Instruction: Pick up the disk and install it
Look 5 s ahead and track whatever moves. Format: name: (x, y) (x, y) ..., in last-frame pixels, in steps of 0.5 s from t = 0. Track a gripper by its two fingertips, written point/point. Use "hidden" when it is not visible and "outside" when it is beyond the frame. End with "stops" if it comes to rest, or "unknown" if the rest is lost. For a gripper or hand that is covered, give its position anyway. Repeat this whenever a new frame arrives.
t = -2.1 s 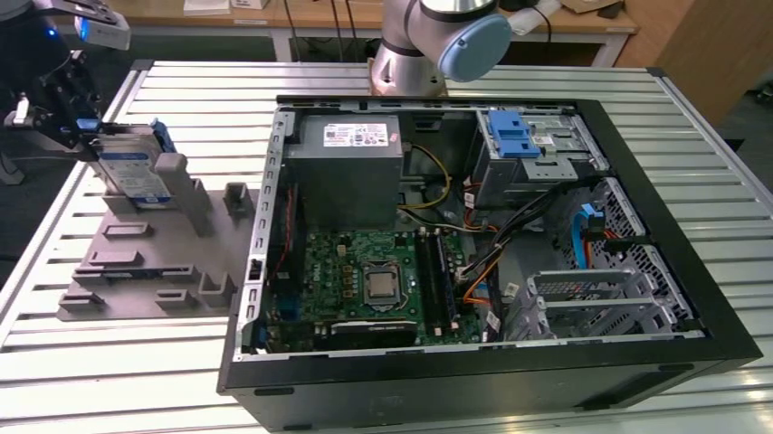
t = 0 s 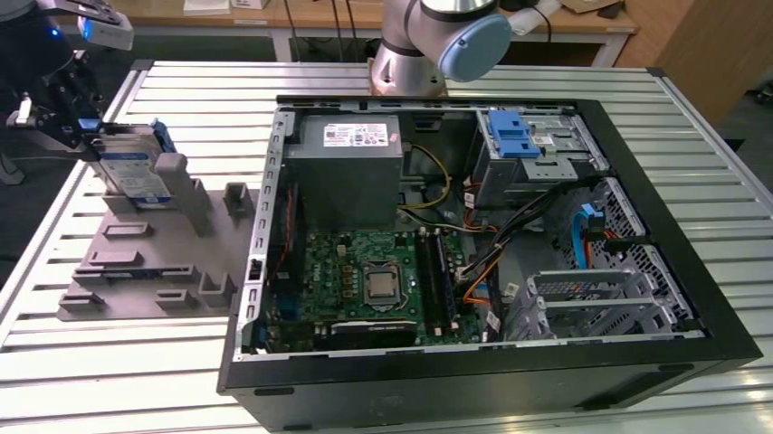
gripper: (108, 145)/(98, 165) (108, 147)/(99, 164) (107, 148)/(99, 163) (107, 147)/(99, 162) (104, 142)/(96, 158) (102, 139)/(93, 154) (101, 138)/(93, 153) (100, 137)/(92, 152) stops

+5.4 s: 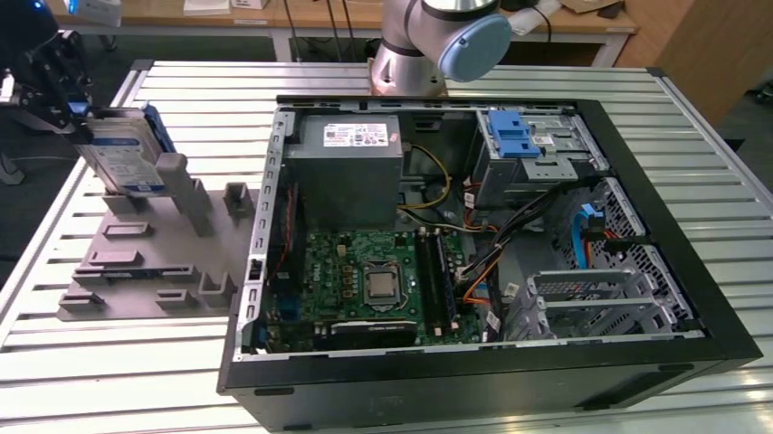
hard disk in blue caddy: (126, 151) (124, 148) (123, 146) (122, 143) (121, 141) (121, 140) stops
gripper: (97, 132)/(88, 147) (96, 131)/(88, 146) (95, 129)/(86, 145) (91, 123)/(81, 138) (89, 121)/(80, 136) stops

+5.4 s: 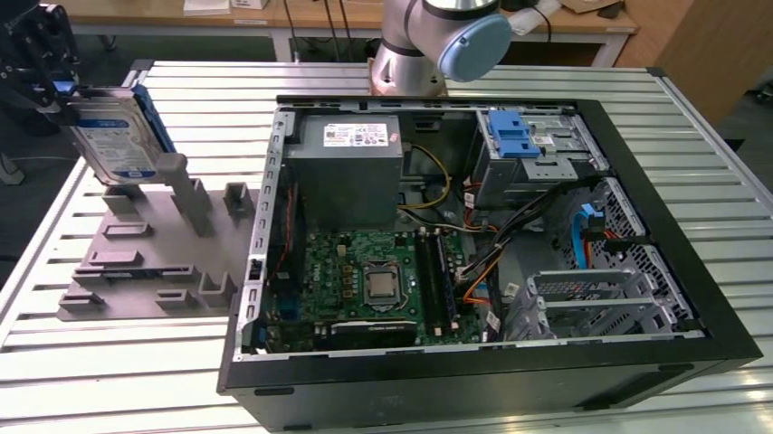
hard disk in blue caddy: (117, 134) (117, 132) (116, 131) (115, 129) (115, 128) (114, 127) (113, 125) (113, 124) stops
gripper: (85, 114)/(75, 129) (83, 111)/(73, 127) (82, 110)/(72, 126) (81, 109)/(71, 124) (80, 108)/(71, 123) (80, 107)/(70, 122) (79, 106)/(69, 121) (78, 104)/(68, 120) (76, 101)/(66, 117) stops

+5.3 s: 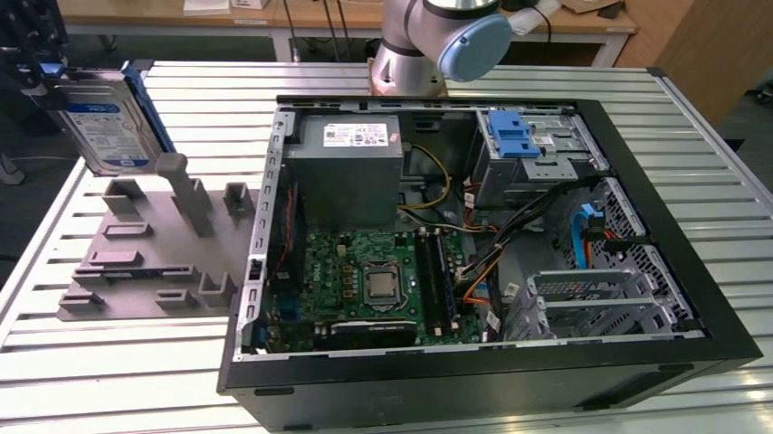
gripper: (74, 99)/(64, 114) (73, 98)/(63, 113) (72, 96)/(62, 111) (71, 95)/(61, 110) (70, 93)/(60, 108) (69, 92)/(58, 107) (68, 90)/(57, 106) stops

